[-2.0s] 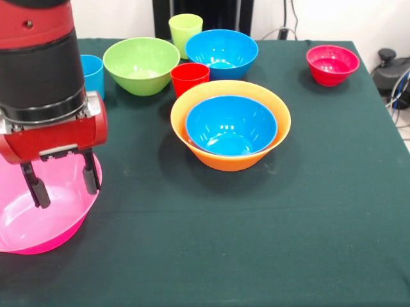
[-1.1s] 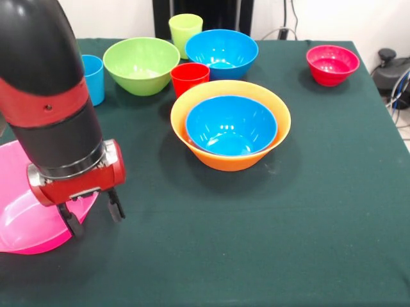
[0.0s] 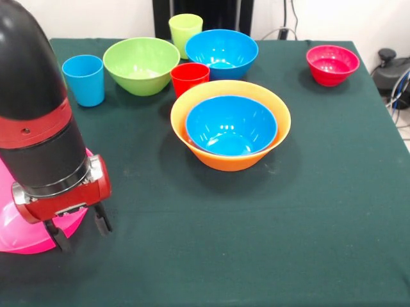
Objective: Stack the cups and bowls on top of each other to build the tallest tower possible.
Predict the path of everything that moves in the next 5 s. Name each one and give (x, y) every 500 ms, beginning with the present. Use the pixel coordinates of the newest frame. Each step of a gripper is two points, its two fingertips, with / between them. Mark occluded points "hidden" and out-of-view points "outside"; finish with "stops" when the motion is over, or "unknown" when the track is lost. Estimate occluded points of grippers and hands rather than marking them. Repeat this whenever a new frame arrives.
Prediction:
large pink bowl: (33, 195) (33, 195) (33, 195) (33, 195) (33, 195) (33, 195) (37, 193) (43, 190) (44, 189) (37, 191) (32, 194)
gripper: (106, 233)/(76, 245) (91, 216)/(58, 227) (93, 178)/(60, 190) (109, 152)/(80, 164) (111, 149)/(84, 161) (104, 153)/(77, 164) (115, 163)/(90, 174) (124, 167)/(101, 178) (121, 169)/(105, 177) (108, 174)/(102, 177) (101, 175)/(99, 176)

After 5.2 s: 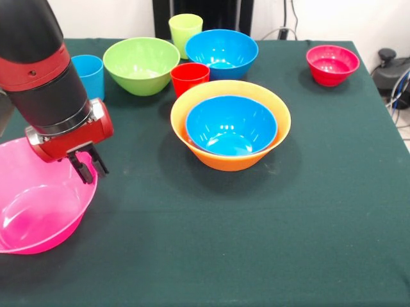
large pink bowl: (31, 195) (25, 199) (12, 209) (2, 232) (0, 236) (0, 236) (13, 225) (53, 195) (121, 158) (186, 117) (229, 69)
gripper: (101, 176)/(99, 177) (99, 180)/(97, 181) (90, 184)/(87, 186) (59, 208)/(58, 208) (42, 205)/(42, 205) (43, 203)/(43, 203) (55, 193)/(55, 193) (101, 152)/(101, 152) (176, 111)/(176, 111) (249, 66)/(249, 66) (299, 15)/(299, 15)

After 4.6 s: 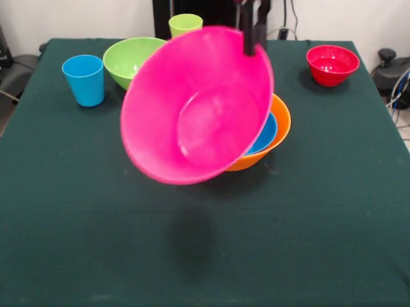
large pink bowl: (197, 105) (237, 60) (262, 42) (261, 41) (249, 47) (228, 56) (199, 49) (165, 40) (174, 48) (194, 51) (215, 63)
gripper: (257, 56)/(257, 56) (307, 9)/(307, 9) (330, 0)/(330, 0) (328, 3)/(328, 3) (311, 26)/(311, 26) (294, 36)/(294, 36) (269, 34)/(269, 34) (239, 27)/(239, 27) (247, 33)/(247, 33) (261, 38)/(261, 38) (283, 50)/(283, 50)

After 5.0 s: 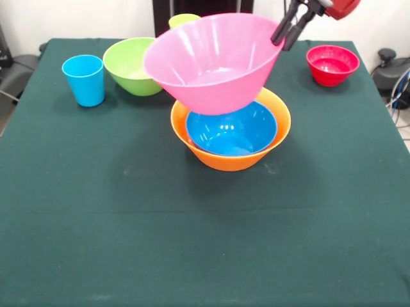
large pink bowl: (215, 63) (220, 75) (217, 78) (232, 107) stops
gripper: (283, 49)/(283, 49) (287, 60)/(287, 60) (282, 65)/(282, 65) (284, 74)/(264, 62) (285, 75)/(265, 62) (294, 69)/(272, 57) (312, 45)/(284, 34) (335, 38)/(303, 30) (311, 51)/(281, 46) (303, 50)/(277, 48) (301, 50)/(276, 49)

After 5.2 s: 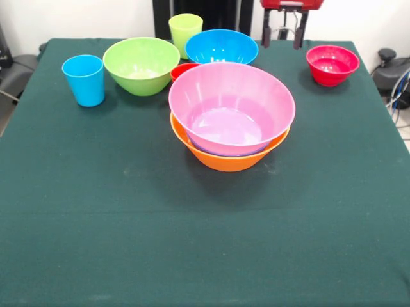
blue bowl: (222, 55) (222, 55) (222, 55) (222, 55) (222, 55) (223, 53) (221, 46) (211, 34) (202, 29) stops
light green cup: (186, 36) (186, 36) (186, 36) (186, 36) (186, 36) (185, 35) (175, 31) (165, 30) (169, 34) hidden hidden
gripper: (296, 48)/(272, 47) (275, 50)/(253, 49) (259, 31)/(238, 30) (257, 24)/(237, 23) (260, 28)/(241, 28) (253, 35)/(236, 35) (242, 43)/(225, 42) (237, 48)/(222, 48) (229, 50)/(229, 50) stops

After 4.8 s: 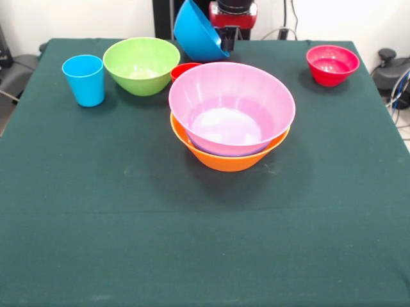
blue bowl: (201, 31) (201, 31) (199, 29) (193, 31) (186, 33) stops
gripper: (228, 51)/(228, 51) (229, 51)/(229, 51) (240, 54)/(227, 54) (248, 59)/(236, 60) (246, 62)/(246, 62) (242, 60)/(242, 60) (250, 59)/(239, 59) (258, 58)/(239, 59) (260, 58)/(241, 59) (243, 56)/(224, 57) (209, 48)/(191, 48)

